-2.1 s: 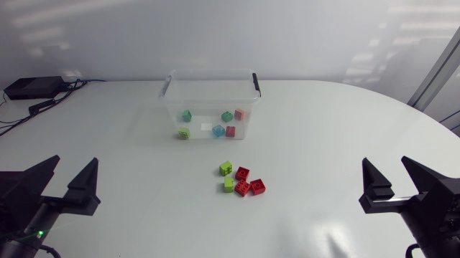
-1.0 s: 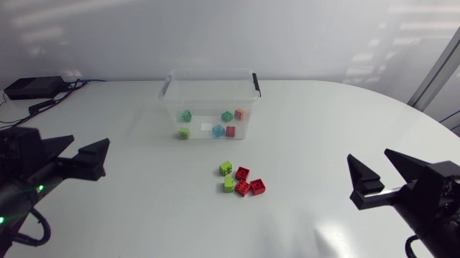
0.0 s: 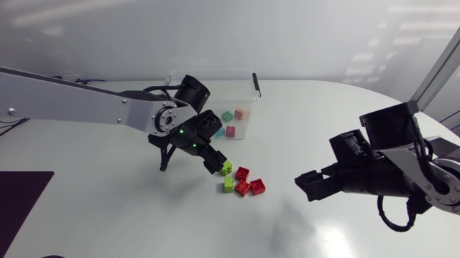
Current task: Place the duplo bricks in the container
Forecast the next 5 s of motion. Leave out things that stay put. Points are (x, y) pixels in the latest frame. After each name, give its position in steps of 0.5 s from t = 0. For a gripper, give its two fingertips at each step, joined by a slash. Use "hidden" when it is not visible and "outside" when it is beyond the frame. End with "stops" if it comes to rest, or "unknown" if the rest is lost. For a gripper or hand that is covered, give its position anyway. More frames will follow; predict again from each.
lime green duplo brick: (226, 168) (226, 168) (225, 166) (216, 141) (201, 100) (198, 97) (204, 117) (208, 122) (208, 122) (208, 122) hidden
red duplo brick: (257, 186) (257, 186) (257, 186) hidden hidden (265, 133) hidden hidden (237, 98) (237, 118) (237, 118)
robot's left gripper: (204, 151)/(221, 170) (214, 159)/(227, 176) (220, 173)/(226, 180) (214, 167)/(217, 172) (197, 108)/(202, 113) (196, 79)/(203, 81) (182, 72)/(204, 79) (184, 106)/(206, 124) (207, 146)/(222, 173) (220, 167)/(227, 197) (228, 173)/(231, 200)
robot's right gripper: (294, 183)/(323, 173) (279, 193)/(303, 182) (259, 190)/(283, 177) (252, 195)/(274, 182) (257, 188)/(267, 183) (266, 163)/(276, 159) (259, 108)/(269, 105) (244, 87)/(253, 85) (230, 90)/(250, 85) (241, 124)/(269, 114) (257, 177)/(283, 163)

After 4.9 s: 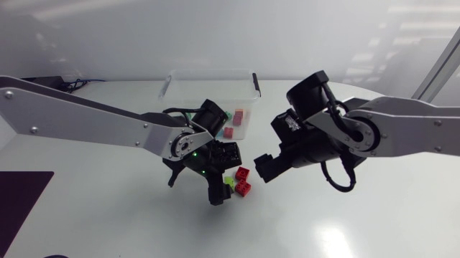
lime green duplo brick: hidden hidden (208, 122) (208, 122) (210, 119) (212, 116) (215, 116) stops
lime green duplo brick: (229, 184) (221, 186) (205, 155) (191, 97) (192, 101) (197, 130) stops
red duplo brick: (242, 188) (242, 188) (243, 188) (245, 188) hidden hidden hidden (233, 110) (235, 119) (235, 118) hidden
robot's left gripper: (227, 171)/(230, 199) (225, 190)/(226, 200) (203, 155)/(205, 164) (187, 97)/(191, 105) (190, 72)/(197, 78) (184, 72)/(205, 86) (151, 71)/(177, 87) (128, 82)/(158, 100) (107, 93)/(139, 110) (101, 103)/(134, 121) (97, 109)/(130, 127)
robot's right gripper: (256, 171)/(282, 157) (250, 189)/(274, 174) (234, 192)/(255, 176) (237, 192)/(250, 182) (244, 183)/(252, 177) (252, 126)/(261, 122) (232, 91)/(242, 88) (224, 87)/(241, 82) (232, 139)/(255, 123) (233, 185)/(249, 167) (229, 180)/(245, 162)

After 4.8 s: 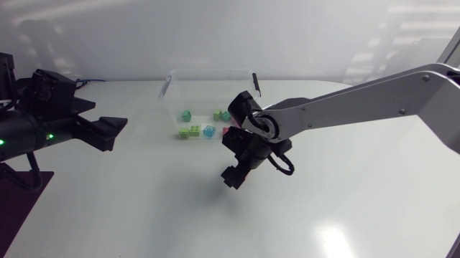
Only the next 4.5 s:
red duplo brick: (239, 176) (238, 162) (237, 149) (232, 138) (225, 128) (219, 120) (217, 120) stops
robot's left gripper: (98, 110)/(131, 128) (97, 109)/(130, 127) (96, 108)/(129, 127) (77, 110)/(114, 127) (74, 118)/(112, 131) (58, 121)/(100, 134) (36, 126)/(82, 136) (25, 130)/(75, 138) (39, 145)/(85, 151) (58, 160)/(98, 162)
robot's right gripper: (229, 184)/(245, 165) (234, 182)/(248, 165) (239, 171)/(245, 164) (228, 91)/(236, 85) (227, 87)/(235, 83) (242, 74)/(267, 65) (308, 87)/(344, 77) (377, 103)/(427, 97) (378, 132)/(427, 129) (365, 155)/(407, 154)

